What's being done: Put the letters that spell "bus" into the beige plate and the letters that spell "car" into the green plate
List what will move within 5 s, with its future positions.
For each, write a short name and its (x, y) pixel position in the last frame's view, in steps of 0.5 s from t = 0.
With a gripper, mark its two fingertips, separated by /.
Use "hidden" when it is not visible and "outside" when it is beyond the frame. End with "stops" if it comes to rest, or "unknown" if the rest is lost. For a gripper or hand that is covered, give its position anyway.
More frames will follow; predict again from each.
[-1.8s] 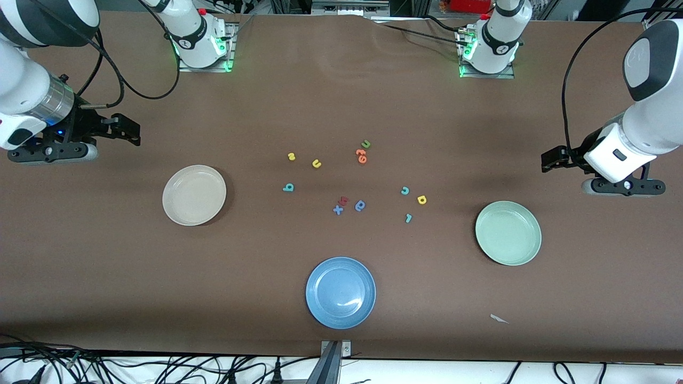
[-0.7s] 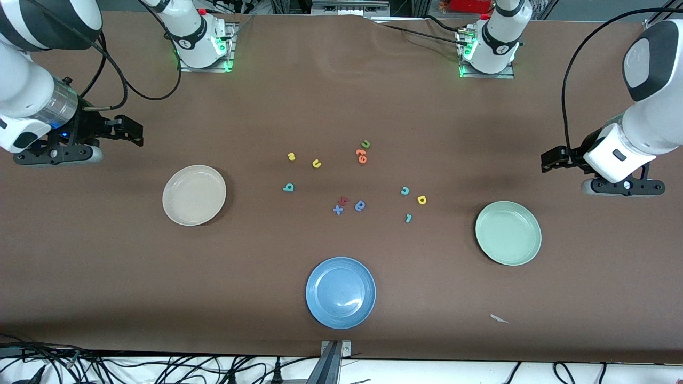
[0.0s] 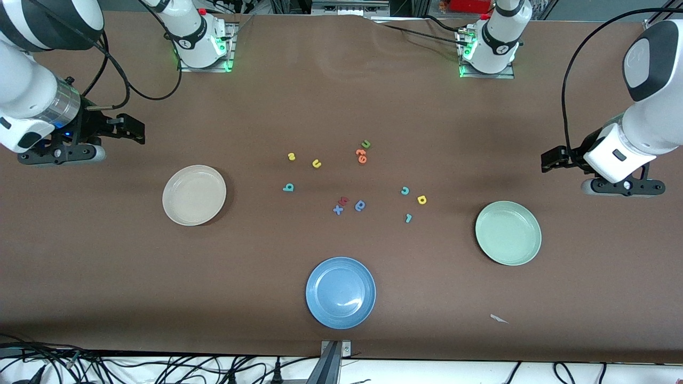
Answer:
robot's left gripper: (543, 167)/(582, 168) (543, 167)/(582, 168) (543, 167)/(582, 168) (543, 167)/(582, 168) (543, 167)/(581, 168) (542, 167)/(581, 168) (542, 167)/(581, 168) (541, 168)/(580, 168) (495, 185)/(530, 185) (429, 207)/(459, 205) (408, 207)/(434, 204)
robot's right gripper: (103, 144)/(142, 141) (103, 144)/(142, 141) (103, 144)/(142, 141) (102, 144)/(142, 140) (102, 143)/(141, 140) (102, 143)/(141, 140) (102, 143)/(141, 140) (105, 147)/(144, 143) (151, 170)/(186, 167) (218, 180)/(249, 181) (262, 178)/(290, 181)

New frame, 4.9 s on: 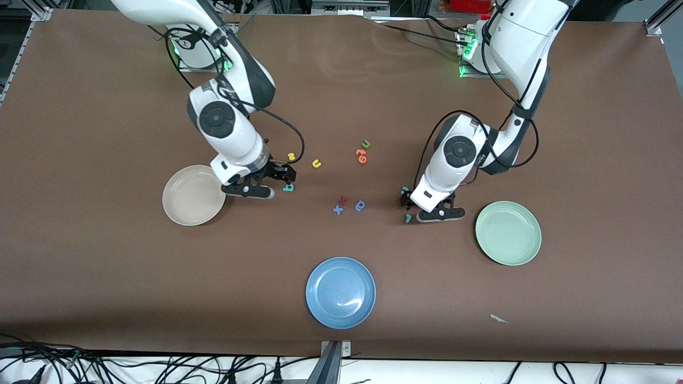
robot's left gripper: (407, 207)/(434, 204) (409, 203)/(433, 201) (412, 197)/(430, 195) (414, 199)/(427, 197) (416, 198)/(426, 197) (419, 202)/(427, 201) (454, 212)/(462, 213) (511, 219)/(521, 222) (475, 220)/(505, 224) (421, 218)/(450, 220) (399, 219)/(425, 219)
robot's right gripper: (258, 178)/(287, 181) (266, 177)/(293, 180) (269, 182)/(295, 184) (276, 181)/(302, 183) (278, 183)/(300, 184) (280, 184)/(297, 184) (281, 184)/(296, 185) (283, 185)/(294, 185) (285, 185)/(292, 186) (282, 188)/(290, 188) (231, 194)/(239, 194)

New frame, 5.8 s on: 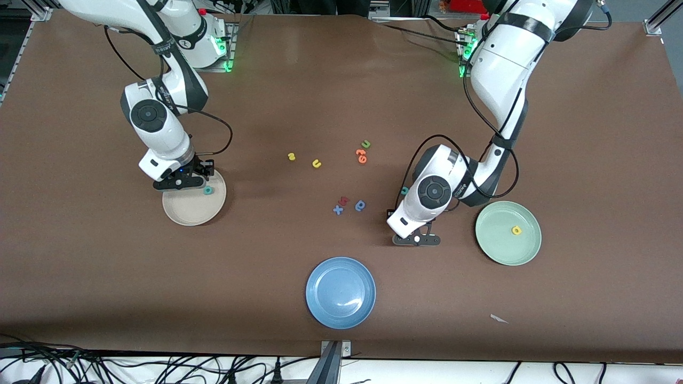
yellow letter s: (291, 156) (291, 156) (291, 156) (291, 156) (291, 156) (291, 156) (291, 156) (291, 156) (291, 156) (291, 156) (255, 172)
robot's left gripper: (396, 220)/(412, 220) (400, 220)/(410, 220) (403, 220)/(409, 220) (405, 220)/(408, 220) (436, 226)/(440, 226) (491, 229)/(495, 230) (480, 225)/(499, 229) (423, 217)/(451, 218) (401, 195)/(428, 193) (396, 190)/(420, 186) (394, 188)/(413, 184)
robot's right gripper: (188, 180)/(206, 178) (209, 172)/(238, 169) (243, 158)/(271, 157) (270, 151)/(296, 148) (274, 154)/(300, 151) (277, 156)/(302, 153) (279, 157)/(301, 154) (281, 157)/(300, 155) (284, 157)/(297, 156) (288, 158)/(294, 157) (260, 174)/(267, 173)

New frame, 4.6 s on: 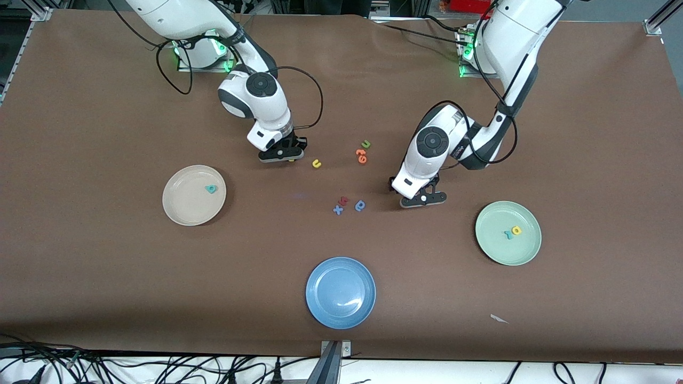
yellow letter s: (291, 156) (249, 174) (215, 189) (215, 201) stops
robot's left gripper: (396, 190)/(419, 186) (394, 188)/(412, 184) (395, 188)/(407, 185) (397, 189)/(406, 187) (400, 192)/(406, 191) (408, 194)/(413, 194) (460, 214)/(465, 214) (501, 220)/(511, 222) (494, 224)/(523, 227) (504, 227)/(537, 229) (522, 218)/(557, 218)
robot's right gripper: (288, 159)/(294, 158) (252, 177)/(258, 176) (208, 190)/(215, 189) (196, 190)/(214, 187) (222, 181)/(248, 179) (274, 164)/(299, 165) (299, 160)/(323, 162) (305, 162)/(328, 165) (307, 161)/(328, 164) stops

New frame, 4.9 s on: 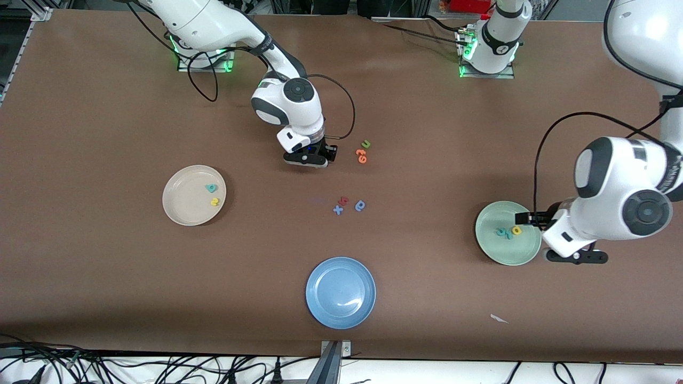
robot's left gripper: (520, 218)/(554, 219) (550, 209)/(586, 209) (561, 191)/(598, 194) (563, 172)/(602, 175) (566, 158)/(606, 161) stops
robot's right gripper: (310, 161)/(326, 163) (312, 162)/(323, 163) (313, 163)/(322, 164) (304, 169)/(313, 169) (245, 181)/(254, 181) (193, 189)/(204, 188) (176, 189)/(203, 187) (162, 180)/(196, 179) (119, 160)/(157, 158) (68, 148)/(108, 141) (68, 148)/(108, 141)

